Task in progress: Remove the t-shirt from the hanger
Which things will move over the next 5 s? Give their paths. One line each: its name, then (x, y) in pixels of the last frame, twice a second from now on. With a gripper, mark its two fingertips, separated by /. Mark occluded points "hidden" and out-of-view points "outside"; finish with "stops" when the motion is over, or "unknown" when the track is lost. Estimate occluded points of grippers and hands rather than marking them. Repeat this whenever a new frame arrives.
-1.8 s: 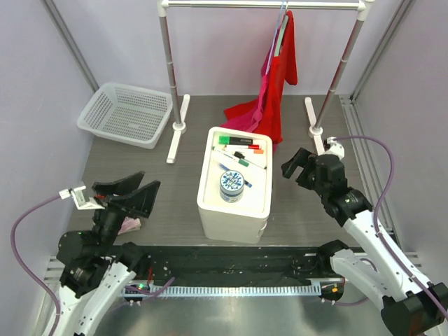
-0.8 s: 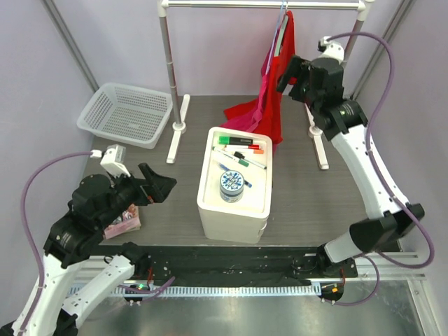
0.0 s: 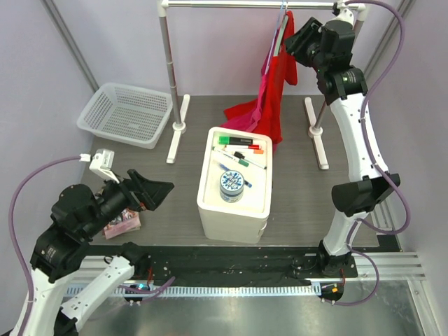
red t-shirt: (272, 94) (270, 95) (271, 95) (271, 94) (273, 94) (278, 97) (284, 107) (289, 121) (300, 131) (308, 133) (320, 135)
green hanger: (281, 34) (280, 34) (280, 34) (280, 34) (280, 32) (284, 32) (290, 41) (299, 68) (319, 89) (333, 95) (346, 101)
pink t-shirt: (256, 102) (255, 102) (256, 102) (255, 102) (256, 98) (260, 93) (265, 92) (267, 95) stops
robot's left gripper: (154, 181)/(173, 182) (154, 183)/(172, 182) (158, 181)/(175, 180) (159, 182)/(176, 180) (159, 182)/(176, 180) (171, 177)/(185, 176) (199, 148)/(210, 149) (273, 135)/(289, 145) (293, 154)/(313, 171) (290, 167)/(303, 180) (299, 174)/(300, 175)
robot's right gripper: (285, 41)/(295, 47) (279, 42)/(291, 50) (277, 43)/(286, 49) (275, 43)/(279, 47) (273, 43)/(275, 45) (284, 46)/(284, 46) (286, 53)/(286, 54) (293, 89)/(293, 89) (315, 104)/(315, 104) (321, 107)/(322, 107) (338, 111)/(338, 111)

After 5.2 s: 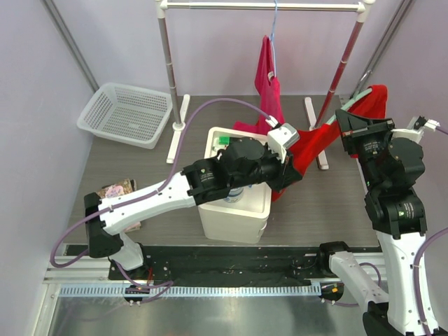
red t-shirt: (326, 136) (333, 143) (343, 142) (355, 138) (350, 138) (341, 130) (356, 116) (347, 120) (343, 124) (329, 132) (331, 134)
green hanger: (350, 104) (368, 112) (389, 102) (408, 94) (399, 87) (381, 74) (390, 68) (380, 69) (375, 72) (354, 70) (359, 69)
pink t-shirt: (267, 97) (268, 98) (275, 101) (281, 104) (281, 107) (279, 107) stops
robot's left gripper: (300, 174)/(301, 174) (304, 169)/(304, 170) (303, 167)/(307, 170) (298, 167)/(305, 173) (292, 173)/(292, 173) (274, 181)/(274, 181) (288, 160)/(303, 174) (293, 141)/(314, 156) (307, 145)/(307, 145) (289, 167)/(289, 167) (284, 167)/(284, 167)
robot's right gripper: (341, 112)/(341, 112) (356, 115)/(356, 115) (368, 112)/(368, 112) (389, 99)/(389, 100) (382, 90)/(382, 90) (378, 68)/(378, 68) (384, 66)/(384, 67) (373, 70)/(373, 70) (370, 72)/(370, 72) (351, 63)/(352, 64) (368, 62)/(368, 62)

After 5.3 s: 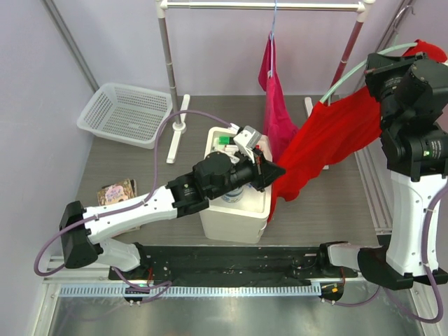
red t-shirt: (336, 133) (337, 135) (340, 138) (346, 129) (350, 122) (350, 123) (343, 126) (343, 121) (341, 125) (309, 162) (302, 166)
green hanger: (368, 68) (368, 67) (368, 67) (369, 72) (367, 77) (361, 80) (357, 73) (354, 65) (342, 83) (310, 124) (306, 127)
robot's left gripper: (285, 171)/(285, 171) (289, 177)/(289, 177) (302, 190)/(302, 190) (307, 186)/(307, 186) (291, 173)/(308, 189) (308, 152)/(324, 166) (313, 157)/(313, 157) (285, 182)/(285, 182) (292, 126)/(305, 137) (296, 111)/(306, 118) (283, 105)/(291, 109)
robot's right gripper: (376, 57)/(376, 57) (372, 54)/(372, 54) (373, 56)/(373, 57) (376, 62)/(376, 62) (374, 64)/(374, 64) (368, 67)/(368, 67) (368, 67)/(368, 68) (370, 43)/(370, 44) (343, 68)/(344, 69) (308, 115)/(308, 115) (304, 117)/(304, 117)

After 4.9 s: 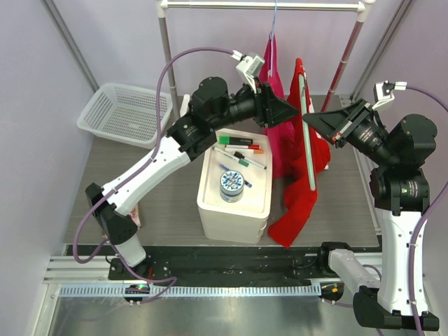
red t-shirt: (303, 166) (300, 165) (296, 162) (296, 169) (297, 170) (316, 146) (336, 128) (346, 113) (338, 113) (323, 117) (307, 129)
green hanger: (307, 126) (305, 128) (304, 128) (301, 135) (306, 132) (327, 111) (345, 95) (349, 87) (343, 88) (329, 101) (321, 119)
robot's left gripper: (290, 105)/(297, 109) (291, 91)/(299, 93) (297, 84)/(299, 85) (306, 100)/(306, 100) (296, 107)/(296, 107) (292, 126)/(306, 140) (302, 174)/(313, 193) (303, 175)/(303, 175) (299, 179)/(301, 180) (292, 184)/(303, 199) (276, 120)/(291, 135)
robot's right gripper: (305, 116)/(305, 116) (303, 118)/(303, 118) (301, 117)/(301, 118) (301, 121)/(301, 121) (307, 117)/(307, 117) (333, 93)/(333, 93) (358, 74)/(358, 74) (370, 63)/(370, 64) (369, 57)/(369, 57) (333, 74)/(333, 74) (323, 100)/(323, 100)

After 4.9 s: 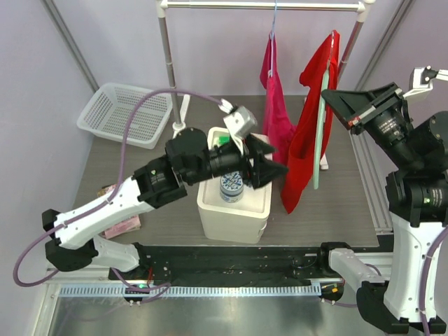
red t-shirt: (311, 123) (298, 144) (295, 147) (294, 145) (290, 143) (287, 146) (287, 153) (288, 157) (289, 157) (289, 158) (291, 154)
green hanger: (323, 114) (316, 130) (311, 138) (305, 162) (301, 172) (313, 158) (305, 117) (311, 79) (324, 59) (324, 60) (325, 56)
pink t-shirt: (279, 113) (277, 113) (277, 113) (275, 113) (275, 109) stops
robot's left gripper: (278, 151)/(289, 167) (291, 108)/(309, 122) (298, 101)/(308, 108) (296, 89)/(296, 89) (295, 80)/(295, 80) (289, 84)/(289, 84) (287, 91)/(287, 91) (286, 99)/(286, 99) (289, 103)/(289, 103) (293, 108)/(293, 108) (294, 103)/(294, 103)
robot's right gripper: (324, 92)/(324, 92) (315, 107)/(315, 107) (310, 115)/(310, 116) (303, 147)/(303, 147) (297, 173)/(297, 173) (312, 167)/(312, 167) (301, 115)/(301, 115) (308, 61)/(308, 61) (326, 43)/(326, 43) (328, 47)/(328, 47) (324, 60)/(326, 79)

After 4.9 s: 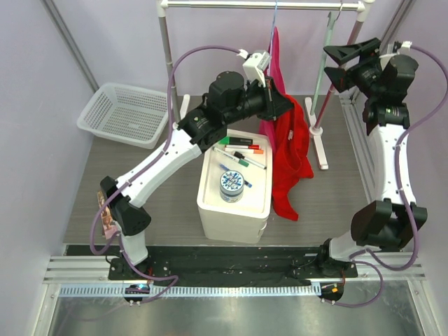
red t-shirt: (290, 156) (294, 145) (297, 137) (302, 135) (319, 104) (321, 106) (321, 107) (309, 102) (250, 66) (159, 59) (126, 61)
green hanger: (325, 56) (327, 54) (329, 52) (330, 50) (329, 48) (328, 46) (326, 45) (326, 46) (329, 47) (331, 50) (325, 55)
pink t-shirt: (274, 105) (272, 107) (273, 108) (274, 111) (274, 111) (275, 111) (275, 112) (276, 112) (276, 109) (256, 101) (264, 100)
robot's left gripper: (294, 104)/(294, 104) (299, 98)/(299, 98) (321, 86)/(321, 86) (330, 94)/(330, 94) (304, 115)/(313, 128) (297, 104)/(314, 125) (316, 100)/(328, 112) (316, 88)/(317, 88) (258, 27)/(259, 27) (131, 14)/(132, 13) (112, 23)/(112, 23)
robot's right gripper: (326, 49)/(326, 69) (319, 105)/(332, 117) (293, 124)/(310, 123) (312, 102)/(313, 102) (329, 62)/(329, 62) (324, 57)/(325, 58) (318, 68)/(318, 68) (320, 70)/(322, 73) (323, 81)/(335, 81) (320, 81)/(338, 82) (301, 84)/(319, 86)

